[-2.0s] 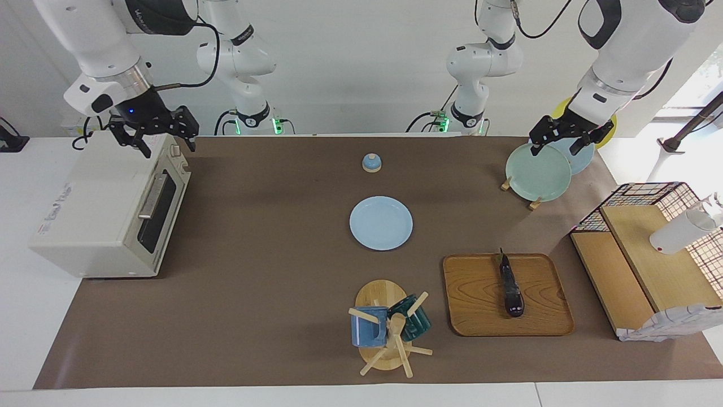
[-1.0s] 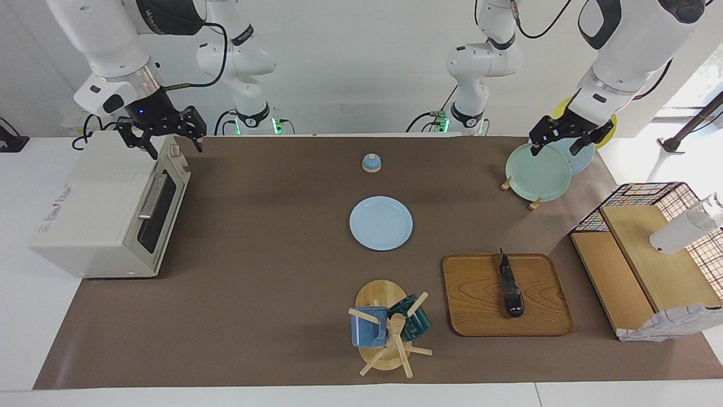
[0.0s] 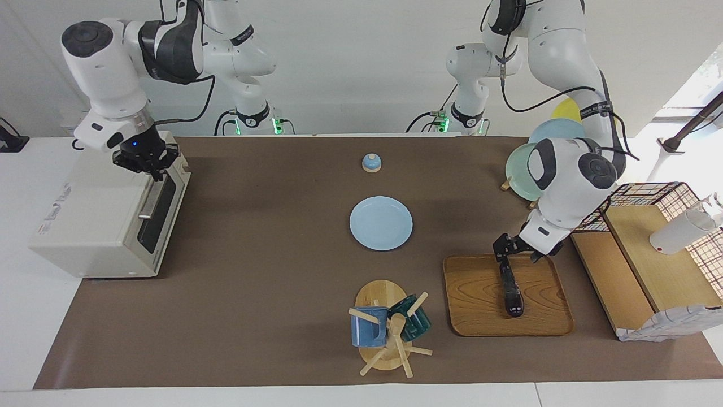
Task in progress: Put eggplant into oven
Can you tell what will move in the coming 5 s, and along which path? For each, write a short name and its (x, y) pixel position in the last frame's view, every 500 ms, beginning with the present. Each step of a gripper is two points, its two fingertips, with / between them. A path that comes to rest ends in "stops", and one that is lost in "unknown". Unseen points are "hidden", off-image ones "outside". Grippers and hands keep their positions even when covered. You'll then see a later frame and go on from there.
dark purple eggplant: (511, 287) (511, 287) (511, 287) (511, 287) (507, 276) (464, 232) (400, 212) (379, 211) (383, 217) stops
toaster oven door: (159, 211) (159, 212) (161, 214) (164, 215) (174, 220) (184, 224) (189, 225) (194, 228) stops
robot's left gripper: (493, 269)/(525, 269) (495, 276)/(527, 278) (496, 278)/(524, 281) (504, 279)/(516, 281) (503, 265)/(514, 266) (445, 215)/(456, 216) (377, 201)/(387, 202) (374, 206)/(384, 207) (376, 210)/(389, 211) (387, 213)/(417, 213) (447, 218)/(479, 215)
robot's right gripper: (150, 187)/(151, 187) (150, 191)/(151, 191) (167, 195)/(168, 195) (183, 199)/(183, 199) (205, 207)/(205, 207) (218, 216)/(218, 216) (225, 218)/(225, 218) (230, 216)/(231, 216) (239, 215)/(239, 215) (251, 213)/(267, 213) (285, 206)/(317, 201)

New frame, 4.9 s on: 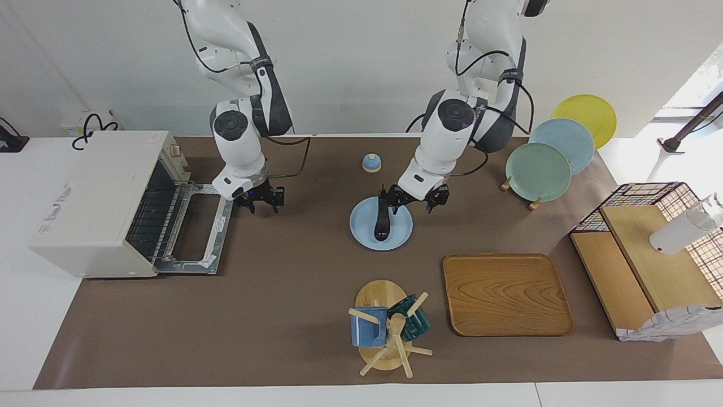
dark purple eggplant: (383, 217) (383, 217) (383, 217) (383, 217) (383, 217) (374, 215) (309, 204) (268, 203) (202, 210) (158, 216) (152, 215)
light blue plate: (381, 223) (381, 223) (381, 223) (381, 223) (382, 223) (373, 221) (316, 203) (276, 202) (210, 208) (165, 213) (159, 214)
robot's left gripper: (436, 218)/(468, 215) (492, 213)/(526, 210) (509, 191)/(545, 189) (513, 163)/(549, 162) (521, 164)/(558, 164) (527, 156)/(565, 156) (521, 165)/(557, 166) stops
robot's right gripper: (276, 208)/(307, 204) (338, 199)/(371, 193) (399, 220)/(429, 216) (406, 221)/(421, 219) (408, 222)/(410, 222) (395, 214)/(396, 214) (348, 202)/(350, 202) (277, 202)/(278, 202) (223, 198)/(224, 198) (195, 205)/(196, 205) (189, 207)/(190, 206)

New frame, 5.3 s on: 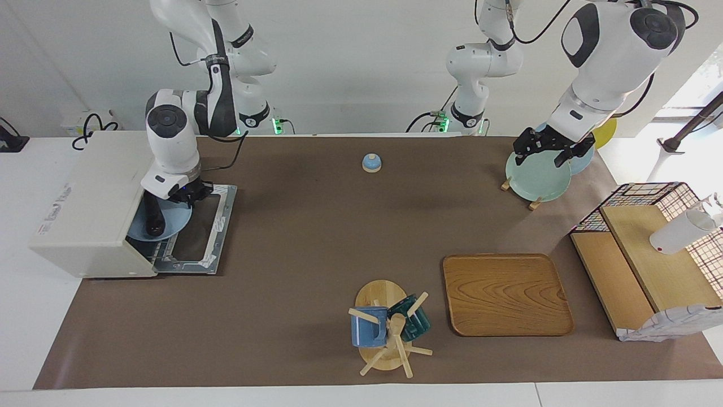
dark purple eggplant: (152, 213) (165, 210) (167, 209) (167, 209) (167, 209) (166, 209) (154, 208) (145, 211) hidden hidden hidden
light blue plate: (158, 214) (161, 213) (162, 213) (162, 213) (162, 213) (160, 212) (148, 210) (137, 210) stops
toaster oven door: (197, 228) (197, 228) (197, 228) (197, 228) (196, 228) (194, 228) (180, 222) (166, 217) (160, 213) stops
robot's right gripper: (189, 206)/(192, 205) (181, 202)/(201, 200) (224, 212)/(225, 212) (242, 231)/(243, 231) (233, 230)/(233, 230) (228, 227)/(229, 227) (205, 211)/(205, 211) (169, 199)/(169, 199) (154, 196)/(155, 196) (153, 185)/(170, 181) (146, 176)/(185, 167)

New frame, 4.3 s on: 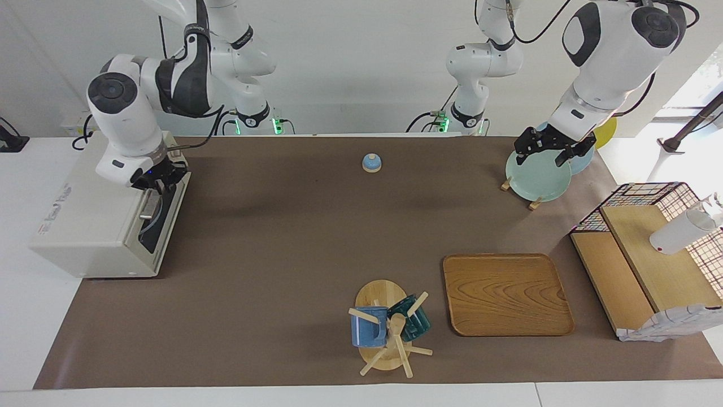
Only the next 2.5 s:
robot's right gripper: (158, 191)/(165, 190) (149, 176)/(179, 170) (147, 176)/(187, 167) (158, 171)/(198, 165) (150, 169)/(191, 165) (151, 163)/(192, 160)

